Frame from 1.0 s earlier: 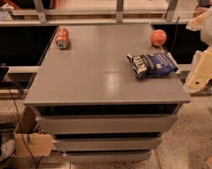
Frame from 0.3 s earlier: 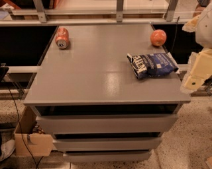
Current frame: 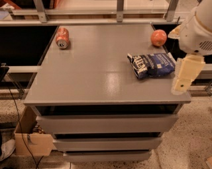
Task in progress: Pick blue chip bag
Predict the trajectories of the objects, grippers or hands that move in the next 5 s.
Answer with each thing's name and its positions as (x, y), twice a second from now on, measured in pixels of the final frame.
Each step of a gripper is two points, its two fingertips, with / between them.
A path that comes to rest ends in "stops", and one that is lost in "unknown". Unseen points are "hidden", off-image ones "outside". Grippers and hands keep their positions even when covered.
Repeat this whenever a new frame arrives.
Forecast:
blue chip bag: (153, 65) (153, 65) (153, 65) (153, 65) (153, 65) (153, 65) (153, 65) (153, 65) (154, 63) (156, 59) (157, 53)
robot gripper with yellow fingers: (176, 93)/(169, 36) (172, 93)/(162, 41) (170, 89)/(157, 41) (167, 84)/(153, 39) (166, 81)/(150, 39) (163, 80)/(148, 43) (160, 79)/(147, 50) (156, 73)/(150, 59) (156, 68)/(152, 61) (157, 61)/(154, 55) (158, 56)/(154, 50)

